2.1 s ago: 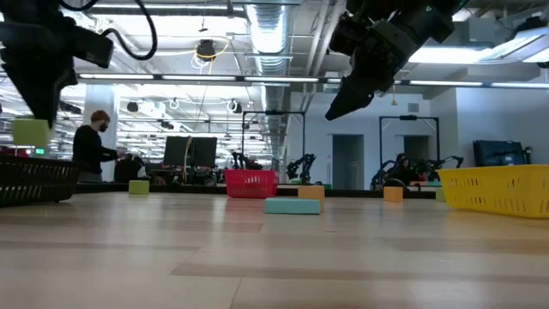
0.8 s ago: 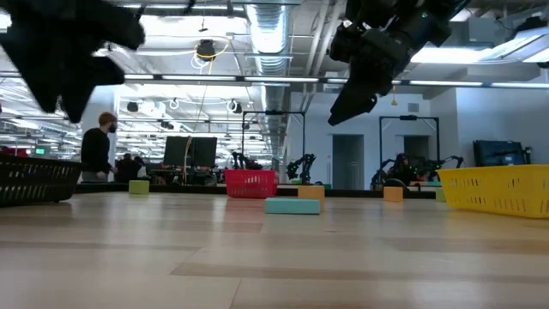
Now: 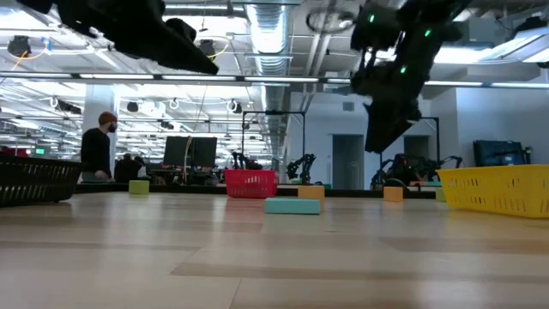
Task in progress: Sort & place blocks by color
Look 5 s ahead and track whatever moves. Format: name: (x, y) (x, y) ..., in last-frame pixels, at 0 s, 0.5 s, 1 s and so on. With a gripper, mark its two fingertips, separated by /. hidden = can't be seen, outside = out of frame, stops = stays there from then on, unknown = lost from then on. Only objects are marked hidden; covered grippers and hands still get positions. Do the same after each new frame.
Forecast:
orange rectangular block: (393, 194) (395, 194) (401, 194) (401, 194) (401, 194) (401, 193) (411, 170) (451, 139) (487, 144) hidden hidden
robot's left gripper: (217, 72)/(205, 67) (225, 79)/(216, 76) (228, 82)/(220, 80) (229, 85)/(221, 81) (229, 85)/(221, 81) (229, 85)/(220, 80) (226, 88)/(216, 84) (231, 91)/(222, 91) (233, 93)/(224, 92) (232, 91)/(222, 88) (270, 145)/(265, 145)
robot's right gripper: (368, 150)/(378, 152) (384, 178)/(399, 176) (386, 201)/(401, 198) (396, 195)/(409, 192) (398, 196)/(412, 193) (399, 195)/(408, 194) (396, 169)/(402, 170) (463, 132)/(468, 134) (489, 155)/(495, 151) (487, 161)/(494, 153) (451, 137)/(459, 137)

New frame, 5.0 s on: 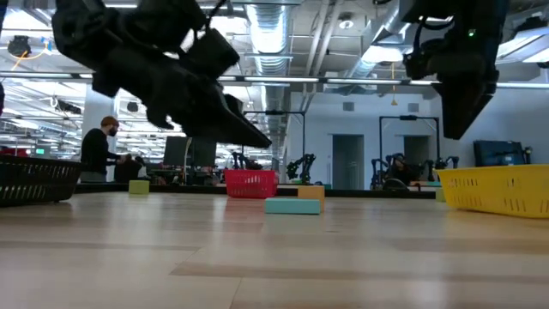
teal rectangular block: (293, 206) (293, 206) (293, 206) (295, 191) (291, 157) (249, 141) (252, 154) hidden hidden hidden hidden
robot's left gripper: (270, 145)/(265, 145) (289, 181)/(287, 185) (282, 203)/(278, 211) (276, 211)/(274, 214) (281, 137)/(280, 135) (230, 145)/(235, 146) (242, 158)/(247, 158) (227, 147)/(238, 146) (149, 157)/(167, 160) (135, 175)/(156, 177) (133, 176)/(153, 178)
robot's right gripper: (451, 137)/(459, 137) (450, 137)/(457, 137) (449, 136)/(456, 137) (448, 136)/(455, 136) (447, 136)/(454, 137) (422, 132)/(428, 135) (414, 137)/(424, 137) (414, 137)/(424, 137) (410, 134)/(418, 135) stops

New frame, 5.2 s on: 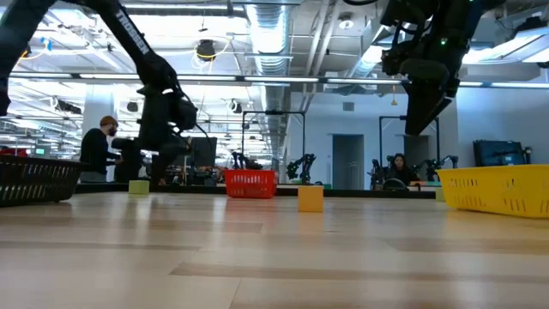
orange cube: (311, 198) (311, 198) (311, 198) (311, 198) (311, 198) (311, 198) (311, 198) (311, 198) (311, 198) (311, 199) (293, 157)
robot's left gripper: (133, 182)/(153, 186) (128, 185)/(143, 188) (138, 187)/(145, 188) (125, 132)/(130, 130) (45, 143)/(51, 137) (34, 163)/(31, 158) (116, 129)/(109, 118) (289, 91)/(282, 89) (325, 170)/(323, 178) (322, 199)/(319, 209) (311, 181)/(310, 183)
robot's right gripper: (408, 133)/(416, 134) (409, 133)/(415, 134) (412, 130)/(417, 132) (411, 130)/(417, 132) (402, 131)/(408, 133) (400, 133)/(408, 135) (404, 133)/(411, 137) (410, 134)/(416, 138) (412, 134)/(418, 138) (405, 131)/(411, 136) (393, 124)/(394, 129)

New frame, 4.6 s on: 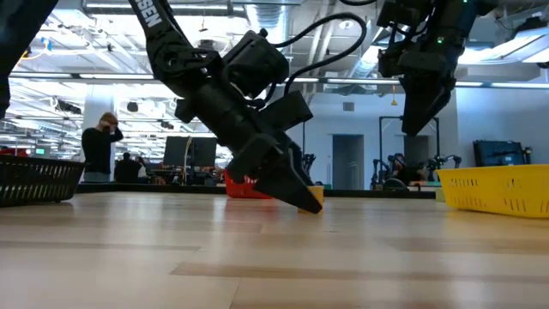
orange cube: (311, 199) (289, 146) (277, 61) (274, 46) (294, 53) (342, 79) (469, 151) hidden hidden hidden hidden
robot's left gripper: (322, 202)/(319, 210) (301, 155)/(299, 154) (285, 51)/(280, 38) (286, 49)/(281, 36) (292, 46)/(287, 32) (288, 88)/(280, 56) (269, 111)/(269, 86) (267, 114)/(267, 91) (265, 116)/(265, 95) stops
robot's right gripper: (404, 131)/(411, 136) (384, 114)/(381, 120) (314, 35)/(300, 28) (279, 39)/(269, 29) (274, 55)/(264, 46) (315, 83)/(305, 80) (500, 169)/(491, 169) (528, 182)/(517, 182) outside outside outside

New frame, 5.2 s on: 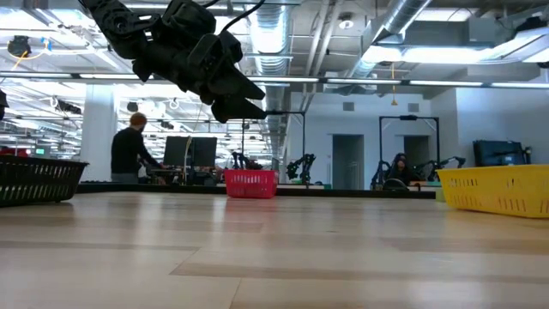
orange rectangular block: hidden hidden hidden hidden (511, 126) (500, 155) hidden hidden hidden hidden hidden
green cube: (444, 195) (444, 195) (444, 195) (444, 195) (444, 195) (444, 195) (444, 195) (444, 195) (444, 195) (445, 193) (413, 193)
robot's left gripper: (266, 115)/(263, 97) (268, 112)/(267, 93) (267, 113)/(267, 93) (265, 115)/(266, 95) (263, 119)/(264, 98) (262, 121)/(264, 99) (259, 126)/(260, 105) (247, 107)/(248, 88) (236, 120)/(236, 103) stops
robot's right gripper: outside outside outside outside (481, 118)/(489, 123) (473, 145)/(482, 147) (470, 162)/(485, 162) (414, 137)/(433, 137) (427, 176)/(446, 171) (438, 196)/(455, 188) (418, 197)/(434, 192)

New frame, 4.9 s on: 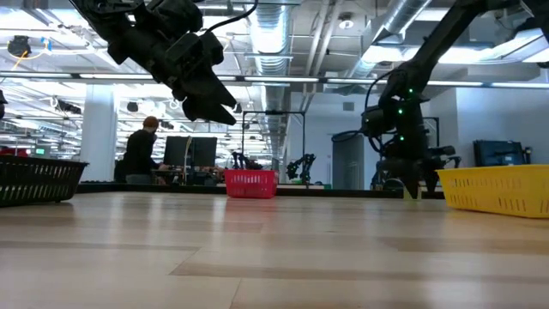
green cube: (413, 193) (413, 193) (413, 193) (413, 193) (413, 193) (413, 193) (409, 193) (398, 193) (392, 193) stops
robot's left gripper: (235, 122)/(234, 105) (234, 122)/(234, 104) (233, 106)/(233, 86) (231, 96)/(231, 76) (221, 63)/(221, 39) (216, 58)/(216, 33) (213, 70)/(214, 51) stops
robot's right gripper: (418, 197)/(434, 192) (418, 197)/(434, 192) (415, 197)/(429, 192) (410, 194)/(422, 189) (393, 161)/(406, 159) (390, 158)/(407, 159) (397, 182)/(413, 181) (390, 190)/(404, 189) (374, 182)/(387, 183) (373, 169)/(379, 169) (386, 172)/(394, 173)

